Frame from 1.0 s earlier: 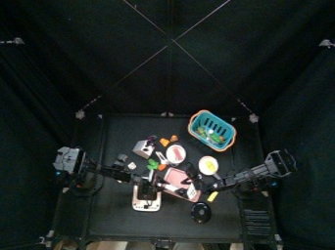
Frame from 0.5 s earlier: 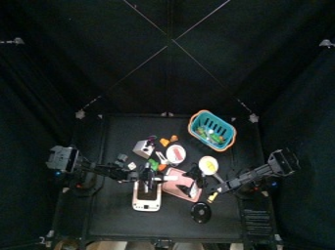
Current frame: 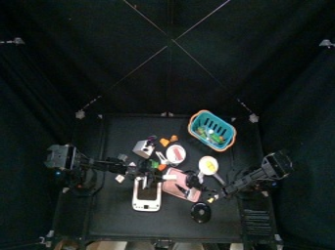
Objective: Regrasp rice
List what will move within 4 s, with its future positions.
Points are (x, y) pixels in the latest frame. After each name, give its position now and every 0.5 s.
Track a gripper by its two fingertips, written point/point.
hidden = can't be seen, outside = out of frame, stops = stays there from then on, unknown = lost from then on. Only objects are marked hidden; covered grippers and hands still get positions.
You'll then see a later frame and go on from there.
robot's right gripper: (177, 186)/(183, 175) (175, 187)/(180, 176) (172, 189)/(176, 178) (170, 190)/(174, 179) (171, 188)/(174, 179) (172, 189)/(175, 179) (171, 187)/(174, 177) (170, 186)/(174, 177) (169, 185)/(173, 175)

